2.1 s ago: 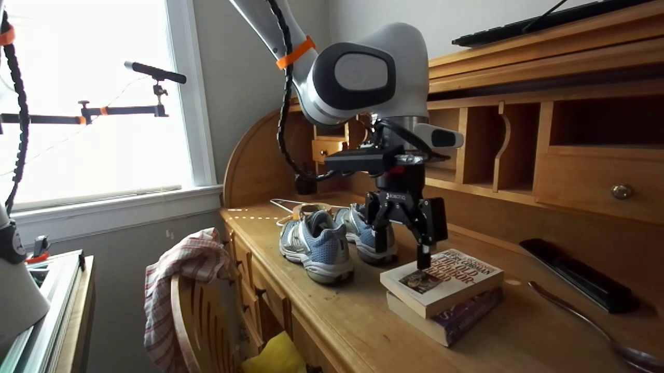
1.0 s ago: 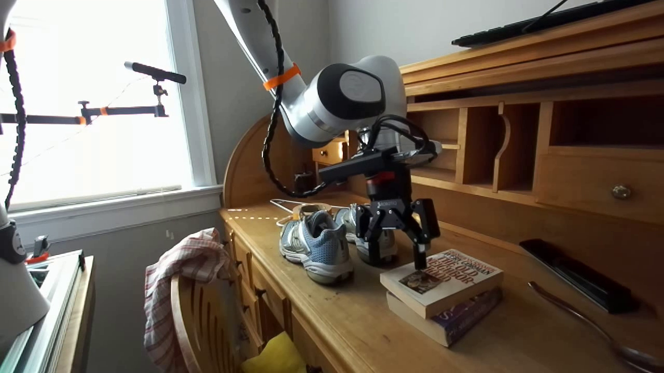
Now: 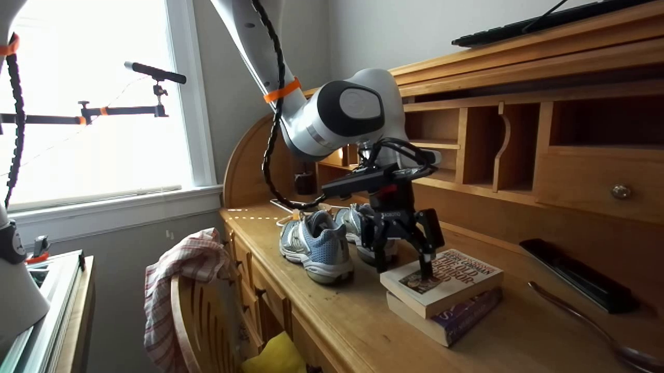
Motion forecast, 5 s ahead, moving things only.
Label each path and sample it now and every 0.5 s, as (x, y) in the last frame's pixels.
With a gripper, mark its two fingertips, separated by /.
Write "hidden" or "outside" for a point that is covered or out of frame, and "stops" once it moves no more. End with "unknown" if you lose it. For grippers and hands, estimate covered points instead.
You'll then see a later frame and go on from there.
white paperback book: (442, 281) (442, 281) (442, 281) (447, 282) (459, 282) (463, 282) (463, 277) (457, 286) stops
purple paperback book: (445, 306) (445, 306) (445, 306) (449, 306) (459, 307) stops
gripper: (428, 277)/(385, 273) (429, 283)/(386, 278) (430, 287)/(387, 283) (428, 295)/(392, 290) (428, 290)/(410, 288) (428, 289)/(413, 288) (429, 277)/(414, 276) (415, 256)/(401, 255) (404, 235)/(394, 234) (420, 249)/(386, 243) (449, 279)/(393, 269)

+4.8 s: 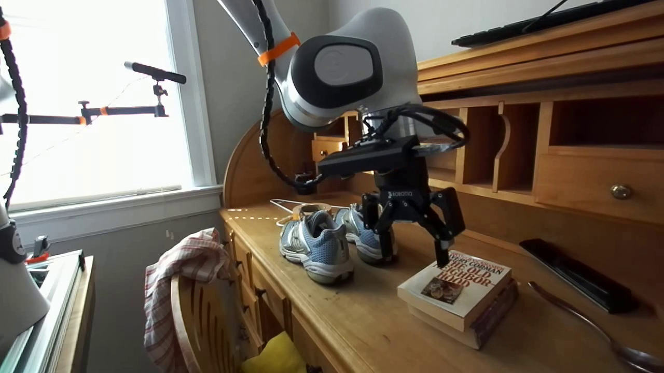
gripper: (444, 266)/(391, 258) (457, 294)/(398, 283) (476, 310)/(413, 294) (474, 313)/(414, 294) (462, 312)/(407, 287) (445, 310)/(403, 274) (439, 298)/(407, 260) (445, 287)/(411, 253) (433, 276)/(395, 256) (429, 269)/(388, 259) (438, 266)/(395, 262)

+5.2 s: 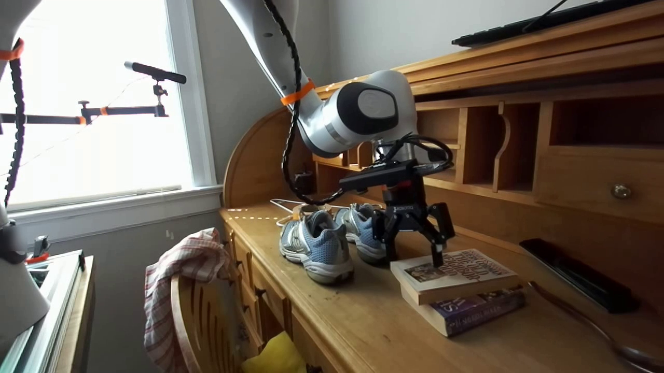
white paperback book: (454, 276) (454, 276) (455, 277) (455, 277) (455, 277) (457, 277) (463, 276) (465, 271) (455, 258) (432, 241) (406, 219)
gripper: (439, 267)/(396, 264) (435, 269)/(393, 268) (436, 270)/(395, 271) (434, 272)/(395, 275) (438, 270)/(402, 275) (435, 277)/(409, 281) (435, 276)/(424, 278) (438, 271)/(431, 273) (435, 251)/(429, 253) (402, 237)/(399, 238) (370, 214)/(370, 213)

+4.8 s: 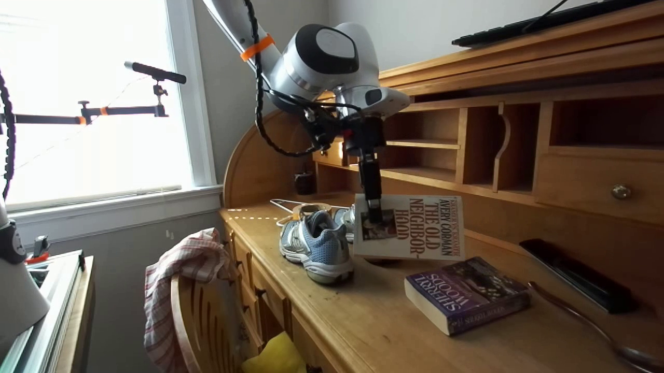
white paperback book: (409, 228) (401, 206) (397, 202) (384, 209) (376, 213) (375, 215) (371, 217) (362, 220) (361, 220) (360, 220) (357, 230)
gripper: (379, 223)/(378, 223) (371, 203)/(372, 202) (368, 199)/(371, 197) (357, 205)/(360, 203) (350, 206)/(355, 203) (349, 206)/(355, 203) (348, 204)/(354, 202) (338, 210)/(344, 207) stops

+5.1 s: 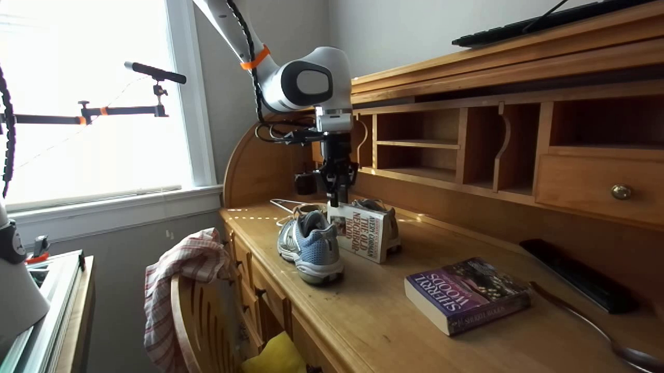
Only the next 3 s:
gripper: (336, 207)/(345, 204) (329, 204)/(350, 196) (329, 195)/(347, 185) (319, 194)/(326, 185) (312, 196)/(307, 189) (311, 196)/(290, 193) (318, 185)/(290, 185)

